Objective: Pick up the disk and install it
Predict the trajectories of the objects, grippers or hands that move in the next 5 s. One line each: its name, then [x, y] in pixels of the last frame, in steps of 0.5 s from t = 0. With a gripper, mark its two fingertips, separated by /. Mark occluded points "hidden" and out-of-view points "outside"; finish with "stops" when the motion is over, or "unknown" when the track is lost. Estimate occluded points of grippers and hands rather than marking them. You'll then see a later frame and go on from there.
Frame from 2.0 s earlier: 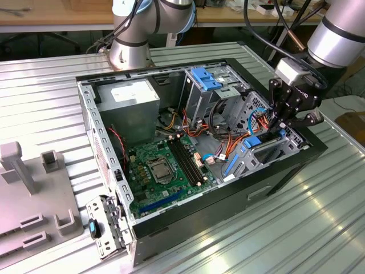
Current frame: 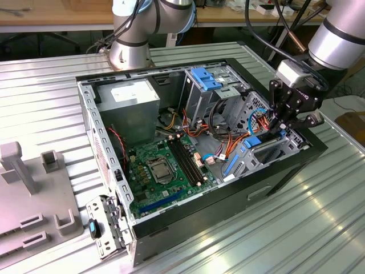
gripper: [275, 127]/[277, 129] [275, 128]/[276, 130] [274, 129]/[276, 131] [275, 124]/[279, 128] [277, 126]/[277, 126] [277, 126]/[278, 126] [277, 125]/[278, 126] [279, 123]/[279, 123] [283, 118]/[283, 118] [287, 111]/[288, 111] [286, 108]/[291, 112]

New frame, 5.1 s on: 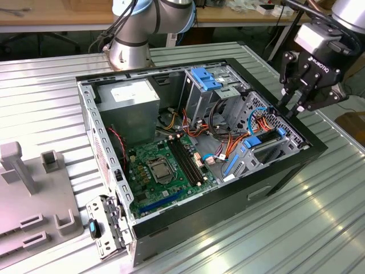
gripper: [286, 107]/[291, 112] [278, 100]/[286, 109] [275, 101]/[284, 110] [270, 100]/[278, 108] [267, 102]/[275, 110] [270, 104]/[278, 112] [269, 103]/[277, 110] [269, 103]/[278, 110] [266, 105]/[275, 111] [263, 100]/[272, 106] [268, 103]/[278, 108]

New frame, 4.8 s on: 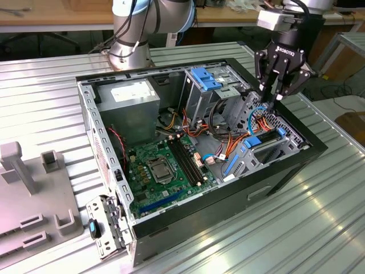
blue SATA cable plug: [269, 109] [269, 110] [269, 110] [269, 111] [269, 113] [269, 115] [269, 117] [271, 120] [270, 122] [267, 124] [265, 123]
gripper: [265, 101]/[274, 107] [269, 104]/[279, 109] [268, 106]/[278, 111] [269, 106]/[279, 111] [273, 109]/[275, 110] [275, 111]/[277, 112] [272, 114]/[275, 115] [275, 119]/[278, 121] [274, 120]/[276, 122] [272, 123]/[274, 124] [270, 123]/[272, 125]

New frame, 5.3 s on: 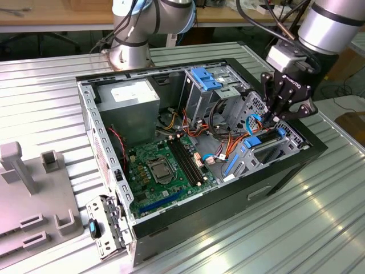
blue SATA cable plug: [265, 123] [265, 125] [265, 126] [265, 128] [265, 129] stops

